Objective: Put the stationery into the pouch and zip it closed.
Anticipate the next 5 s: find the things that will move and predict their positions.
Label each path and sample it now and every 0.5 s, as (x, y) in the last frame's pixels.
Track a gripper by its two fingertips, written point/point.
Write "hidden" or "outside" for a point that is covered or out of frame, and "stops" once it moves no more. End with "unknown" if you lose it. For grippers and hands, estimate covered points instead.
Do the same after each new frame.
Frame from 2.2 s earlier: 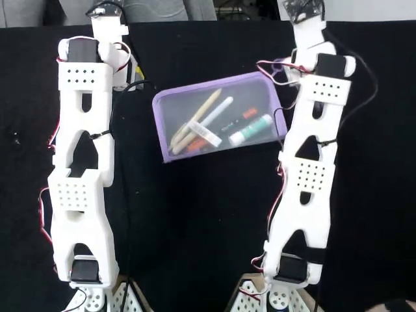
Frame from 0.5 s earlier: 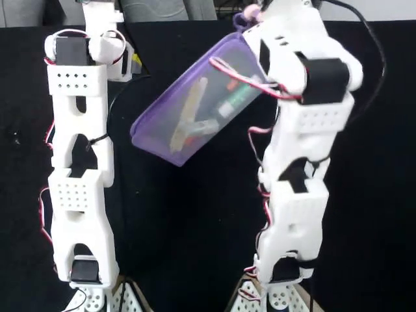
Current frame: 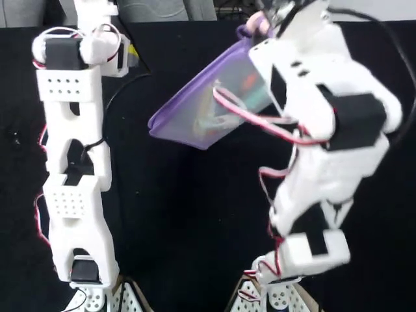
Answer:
purple translucent zipper pouch: (218, 97) (218, 129) (223, 153) (197, 170) (192, 174) (194, 176) (196, 178) (186, 178) (186, 171) (190, 170) (191, 170)
left gripper: (134, 60)/(138, 56) (125, 39)/(130, 33) (122, 89)/(127, 82) (123, 137)/(127, 132) (141, 160)/(145, 155) (163, 177)/(167, 172) (185, 194)/(189, 188) (155, 195)/(157, 190) (139, 184)/(143, 179) (134, 181)/(140, 183) (150, 181)/(160, 200)
right gripper: (262, 29)/(268, 25) (238, 101)/(244, 97) (235, 133)/(241, 128) (207, 161)/(213, 156) (200, 171)/(205, 166) (198, 176)/(204, 171) (197, 182)/(202, 177) (198, 185)/(203, 179) (198, 186)/(203, 181) (200, 186)/(205, 181) (203, 184)/(208, 178)

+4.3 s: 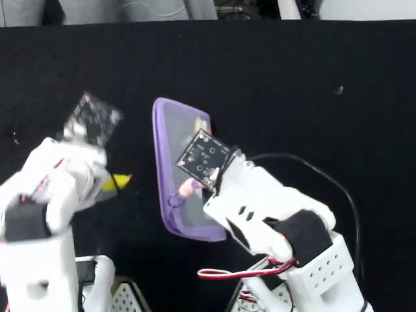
purple translucent zipper pouch: (189, 170) (191, 170) (192, 170) (192, 170) (194, 164) (193, 141) (190, 131) (183, 117) (174, 101) stops
left gripper: (127, 181)/(132, 175) (144, 181)/(152, 193) (161, 180)/(172, 211) (174, 180)/(184, 217) (176, 178)/(177, 189) (169, 154)/(170, 161) (161, 147)/(165, 151) (150, 140)/(156, 143) (138, 133)/(146, 135) stops
right gripper: (198, 187)/(203, 182) (202, 185)/(207, 179) (205, 182)/(210, 177) (207, 180)/(213, 175) (222, 166)/(228, 161) (243, 150)/(249, 146) (274, 138)/(291, 132) (257, 138)/(280, 128) (227, 142)/(254, 128) (203, 151)/(227, 132) (180, 160)/(200, 135)

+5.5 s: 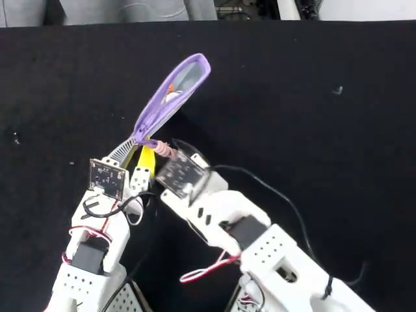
right gripper: (156, 169)/(173, 139) (155, 167)/(171, 138) (154, 166)/(170, 136) (154, 166)/(170, 136) (156, 163)/(171, 138) (157, 160)/(165, 151) (166, 150)/(172, 145) (178, 138)/(183, 133) (189, 126)/(194, 121) (197, 97)/(203, 92) (207, 67)/(213, 61)

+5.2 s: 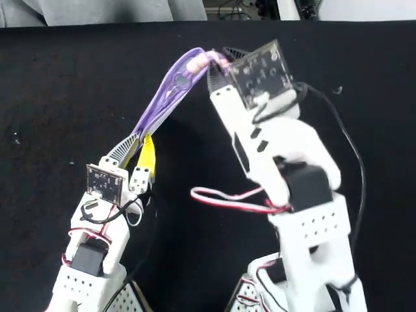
right gripper: (212, 57)/(218, 51) (226, 32)/(233, 27) (226, 36)/(241, 30) (223, 47)/(246, 39) (220, 58)/(252, 47) (205, 73)/(234, 62) (191, 88)/(216, 76) (180, 100)/(205, 86) (174, 107)/(199, 92) (168, 113)/(193, 98) (161, 113)/(180, 101)

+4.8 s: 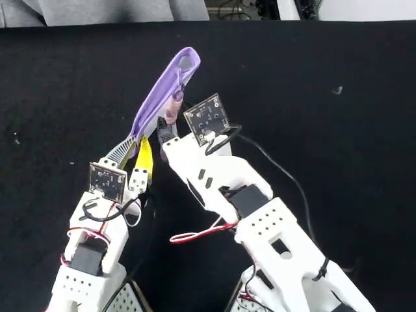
right gripper: (159, 117)/(183, 101) (164, 107)/(177, 99) (164, 104)/(175, 99) (182, 85)/(191, 80) (199, 67)/(207, 60) (216, 53)/(224, 48) (221, 56)/(236, 51) (189, 93)/(216, 79) (184, 93)/(205, 86) (205, 85)/(219, 80) (223, 72)/(233, 67)

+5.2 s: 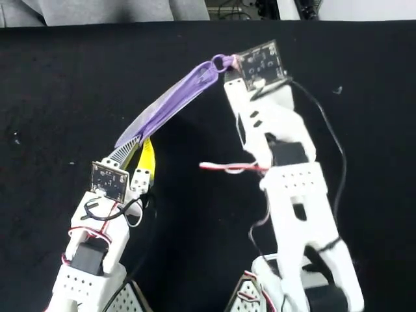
purple translucent zipper pouch: (167, 106) (168, 105) (239, 95) (205, 110) (177, 123) stops
left gripper: (141, 135)/(148, 136) (144, 135)/(151, 136) (140, 136)/(143, 136) (140, 136)/(143, 136) (140, 136)/(143, 136) (140, 136)/(143, 136) (118, 133)/(122, 133) (95, 156)/(99, 155) (100, 182)/(105, 181) (104, 199)/(108, 197) (106, 207)/(110, 205)
right gripper: (229, 66)/(237, 61) (245, 49)/(253, 45) (285, 48)/(292, 45) (260, 89)/(268, 86) (240, 122)/(258, 116) (240, 99)/(298, 68) (279, 112)/(311, 102) (276, 138)/(286, 136) (265, 173)/(273, 170) (262, 197)/(269, 193) (263, 205)/(270, 202)

